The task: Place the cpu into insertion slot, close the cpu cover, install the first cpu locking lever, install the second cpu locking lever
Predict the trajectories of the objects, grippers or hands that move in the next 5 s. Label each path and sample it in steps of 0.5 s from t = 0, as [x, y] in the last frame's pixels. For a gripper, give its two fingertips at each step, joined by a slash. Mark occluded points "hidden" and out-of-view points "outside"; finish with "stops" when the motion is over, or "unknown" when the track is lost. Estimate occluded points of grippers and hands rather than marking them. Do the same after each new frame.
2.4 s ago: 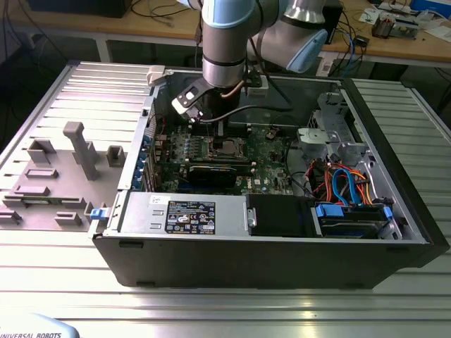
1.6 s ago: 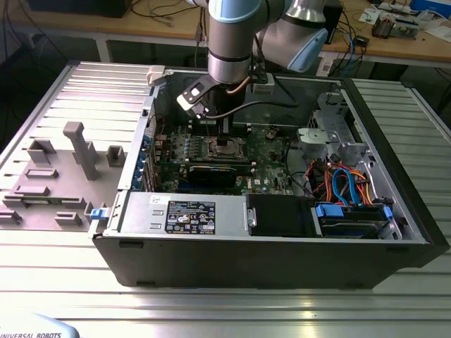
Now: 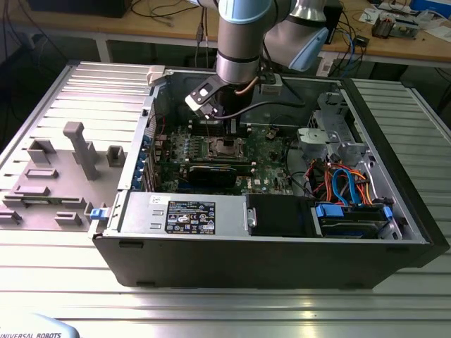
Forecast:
gripper: [228, 145]/[228, 145] [228, 145]/[228, 145] [228, 145]/[228, 145] [228, 143]/[228, 143] [229, 141]/[229, 141] [229, 140]/[229, 140] [229, 140]/[229, 140] [229, 140]/[229, 140] [229, 140]/[229, 140] [229, 139]/[229, 139] [229, 136]/[229, 136]

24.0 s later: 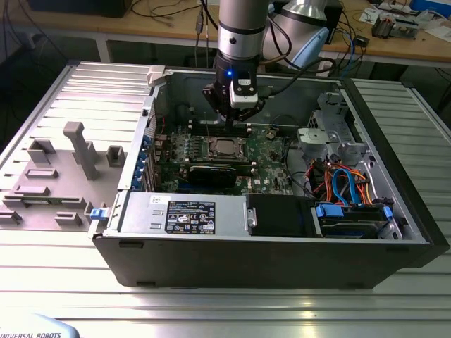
gripper: [230, 131]/[230, 131] [230, 131]/[230, 131] [230, 131]/[230, 131] [230, 131]/[229, 131] [230, 131]/[229, 131] [228, 131]/[228, 131] [224, 130]/[224, 130] [221, 130]/[221, 130] stops

